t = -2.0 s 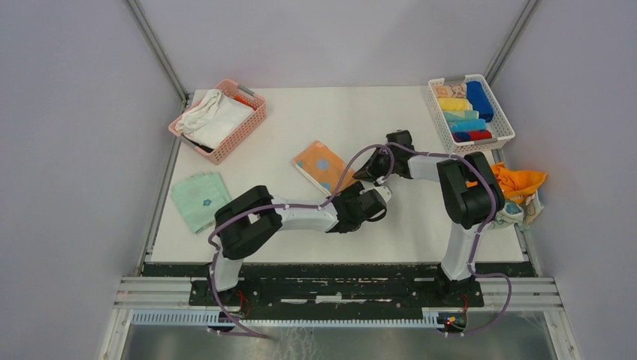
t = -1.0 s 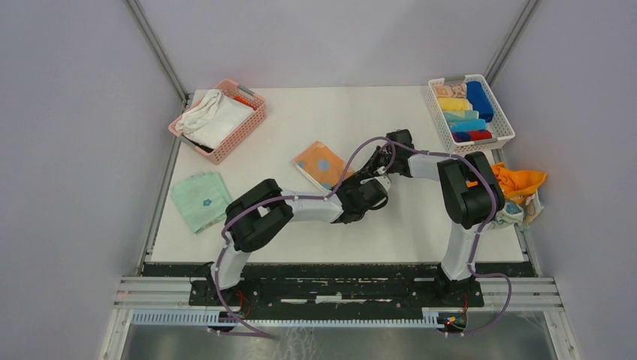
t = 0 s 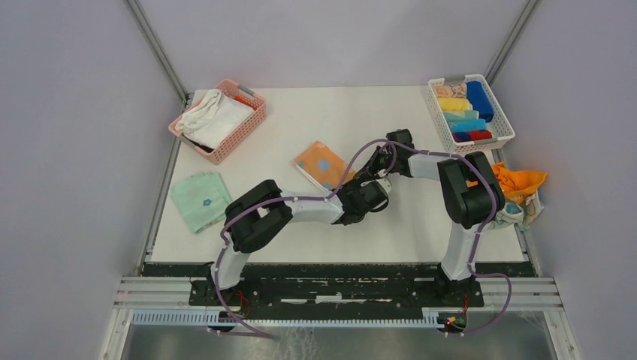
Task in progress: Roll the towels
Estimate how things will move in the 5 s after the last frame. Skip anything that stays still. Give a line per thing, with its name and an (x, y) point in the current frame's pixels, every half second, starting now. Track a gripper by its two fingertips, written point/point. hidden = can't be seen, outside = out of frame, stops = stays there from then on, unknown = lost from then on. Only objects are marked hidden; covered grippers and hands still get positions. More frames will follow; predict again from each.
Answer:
orange towel with blue dots: (326, 169) (326, 169) (328, 177) (329, 184) (328, 186) (326, 185) (326, 184) (322, 180) stops
robot's left gripper: (340, 188)/(346, 197) (343, 193)/(345, 195) (346, 191)/(347, 191) (341, 204)/(342, 203) (340, 199)/(340, 199) (339, 199)/(340, 198) (337, 200)/(338, 198) (325, 200)/(337, 197) (342, 196)/(355, 205) stops
robot's right gripper: (357, 177)/(357, 177) (357, 177)/(358, 177) (363, 165)/(369, 171) (359, 184)/(368, 191) (348, 184)/(355, 190) (342, 180)/(348, 185) (345, 183)/(347, 184) (350, 184)/(350, 184) stops

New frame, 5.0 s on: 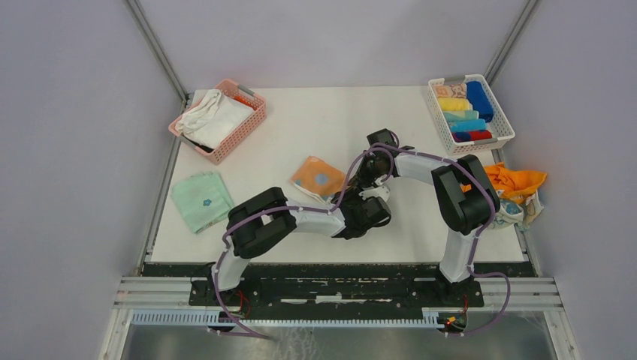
robot's left gripper: (337, 193)/(345, 201) (338, 199)/(339, 200) (334, 196)/(335, 196) (329, 199)/(330, 198) (329, 200)/(330, 199) (320, 202)/(333, 200) (333, 197)/(349, 206) (332, 199)/(342, 208) (333, 201)/(334, 202) (333, 197)/(334, 197) (329, 199)/(330, 198)
robot's right gripper: (352, 185)/(352, 185) (352, 185)/(354, 186) (350, 175)/(360, 183) (338, 177)/(348, 186) (338, 181)/(342, 184) (345, 185)/(346, 186) (348, 186)/(349, 187) (347, 187)/(348, 187) (346, 186)/(347, 186) (344, 177)/(357, 184) (335, 176)/(348, 185)

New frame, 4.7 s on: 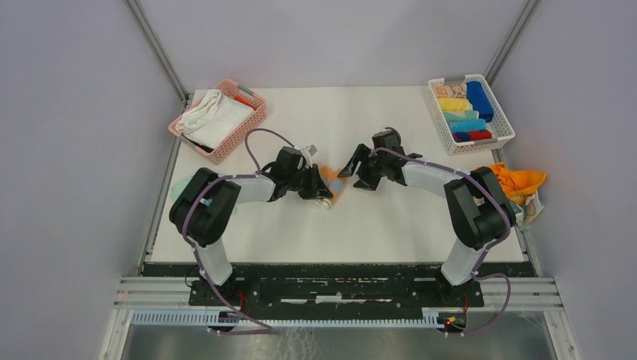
robot's left gripper: (331, 197)/(332, 197) (330, 199)/(331, 199) (330, 201)/(331, 200) (320, 202)/(337, 202) (334, 196)/(351, 208) (335, 197)/(346, 209) (333, 197)/(339, 204) (331, 195)/(334, 196) (330, 193)/(332, 192) (333, 195)/(335, 195) (325, 204)/(339, 202)

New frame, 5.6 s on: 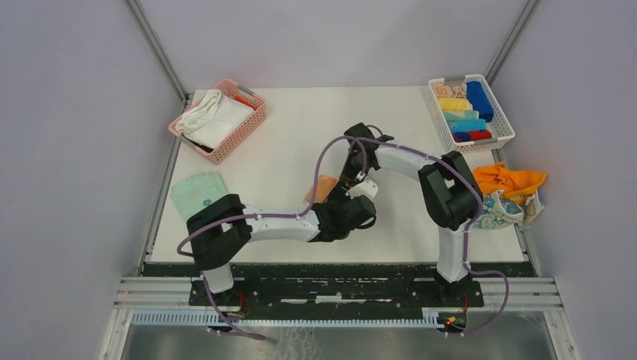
robot's left gripper: (334, 197)/(352, 208) (331, 201)/(342, 209) (321, 201)/(326, 201) (323, 201)/(326, 200) (322, 203)/(330, 200) (325, 201)/(345, 206) (325, 200)/(341, 213) (321, 197)/(335, 207) (321, 197)/(328, 199) (325, 198)/(331, 198) (327, 199)/(332, 199)
robot's right gripper: (342, 184)/(346, 186) (341, 184)/(345, 186) (332, 175)/(344, 181) (324, 172)/(340, 180) (334, 182)/(339, 185) (339, 185)/(339, 185) (338, 185)/(339, 185) (337, 185)/(338, 185) (333, 178)/(342, 182) (332, 175)/(347, 184) (322, 188)/(336, 197)

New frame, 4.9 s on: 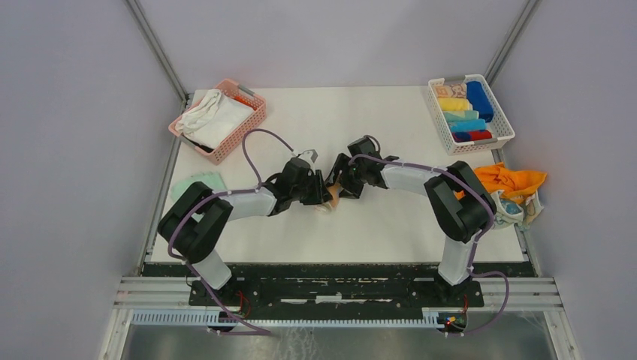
orange towel with blue dots: (329, 194) (329, 193) (336, 189) (343, 185) (429, 98) (455, 89) (465, 91) (467, 91) (467, 94) stops
white and teal patterned towel: (511, 210) (511, 210) (511, 210) (511, 210) (500, 210) (498, 210) stops
robot's left gripper: (326, 199)/(332, 198) (327, 200)/(335, 199) (317, 207)/(333, 205) (276, 186)/(297, 180) (238, 165)/(263, 160) stops
robot's right gripper: (323, 186)/(338, 195) (320, 190)/(330, 196) (321, 197)/(326, 198) (339, 183)/(344, 184) (431, 88)/(433, 93) (451, 88)/(452, 93) (469, 88)/(469, 93) (471, 85)/(471, 90) (466, 94)/(467, 102) (468, 90)/(470, 108) (475, 90)/(479, 114)

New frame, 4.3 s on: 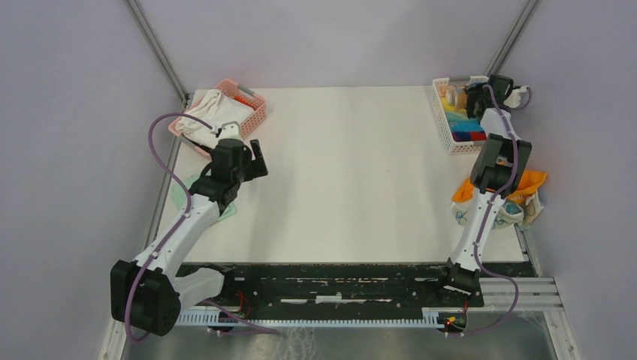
bright orange towel: (499, 185) (498, 185) (496, 184) (495, 185) (493, 188) (483, 185) (423, 181) (362, 176) (334, 174) stops
robot's left gripper: (236, 168)/(262, 162) (236, 167)/(261, 161) (237, 163)/(263, 158) (251, 165)/(277, 163) (253, 169)/(279, 167) (254, 169)/(279, 168) (254, 169)/(279, 168) (256, 170)/(282, 169) (280, 180)/(302, 178) (297, 202)/(314, 198) (306, 196)/(317, 193)
robot's right gripper: (467, 91)/(469, 106) (471, 89)/(474, 111) (475, 103)/(488, 125) (479, 174)/(497, 192) (465, 183)/(480, 194) (480, 176)/(480, 176) (461, 112)/(461, 112) (354, 146)/(365, 145) (363, 175)/(380, 173) (363, 175)/(380, 176) (342, 182)/(358, 182)

